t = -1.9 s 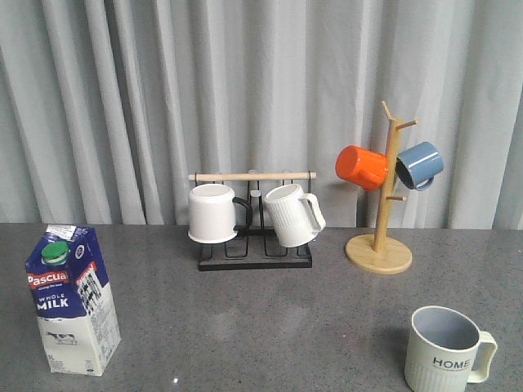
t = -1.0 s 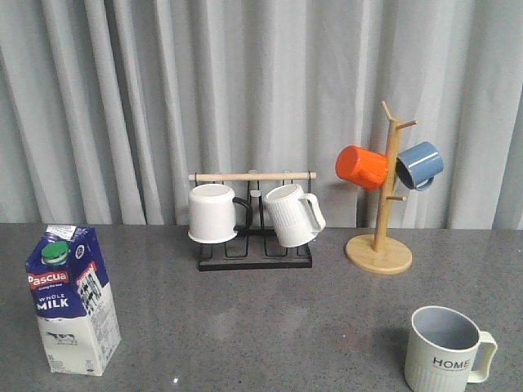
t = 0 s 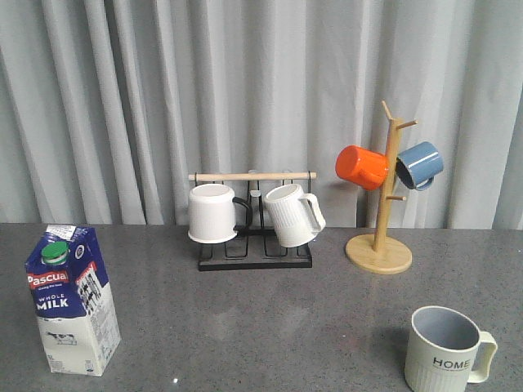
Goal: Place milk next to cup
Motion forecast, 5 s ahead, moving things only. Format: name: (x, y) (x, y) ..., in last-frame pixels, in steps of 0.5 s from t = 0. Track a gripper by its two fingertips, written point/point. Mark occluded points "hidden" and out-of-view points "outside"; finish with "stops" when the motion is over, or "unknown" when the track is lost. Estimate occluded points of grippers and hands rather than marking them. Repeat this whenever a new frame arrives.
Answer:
white HOME mug: (447, 350) (447, 350) (447, 350) (447, 350) (447, 350) (445, 349) (450, 344) (372, 312) (324, 345) (324, 349) (321, 349)
robot's right gripper: outside outside outside (519, 374)/outside (494, 370)/outside (477, 363)/(506, 361) (483, 344)/(485, 344) (419, 301)/(421, 300) (353, 339)/(355, 338) (352, 349)/(360, 347) (346, 363)/(367, 356)

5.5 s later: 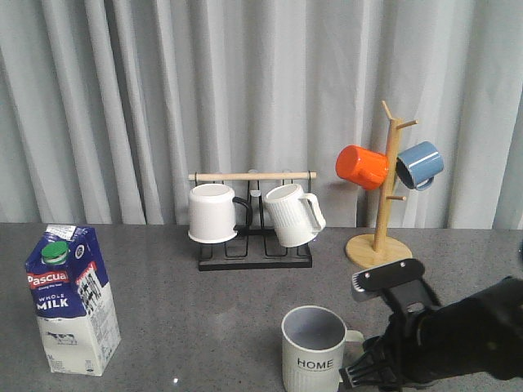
blue and white milk carton: (74, 301) (74, 301) (74, 301) (74, 301) (74, 301) (74, 301) (74, 301) (73, 303) (91, 265) (164, 224) (217, 258)
robot's left gripper: outside outside outside outside/(12, 211) (10, 220)/(61, 226) (29, 244)/(75, 250) (42, 259)/(86, 267) (56, 272)/(85, 277) (55, 248)/(83, 251) (146, 176)/(168, 173) (198, 245)/(220, 246)
robot's right gripper: (366, 369)/(388, 360) outside outside outside outside outside stops

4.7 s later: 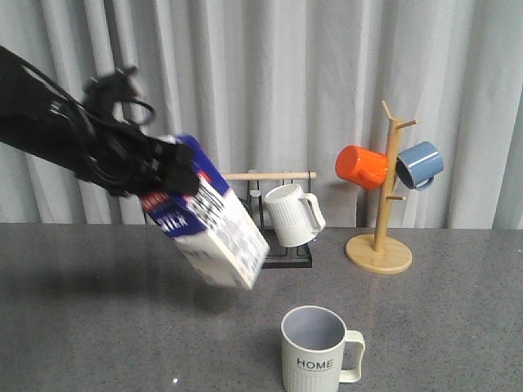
blue and white milk carton: (204, 213) (226, 289) (234, 310) (235, 311) stops
robot's left gripper: (178, 194)/(200, 192) (206, 266)/(229, 268) (218, 282)/(240, 284) (218, 281)/(240, 285) (214, 281)/(247, 285) (215, 271)/(249, 274) (189, 200)/(226, 202) (24, 118)/(25, 119) outside outside outside

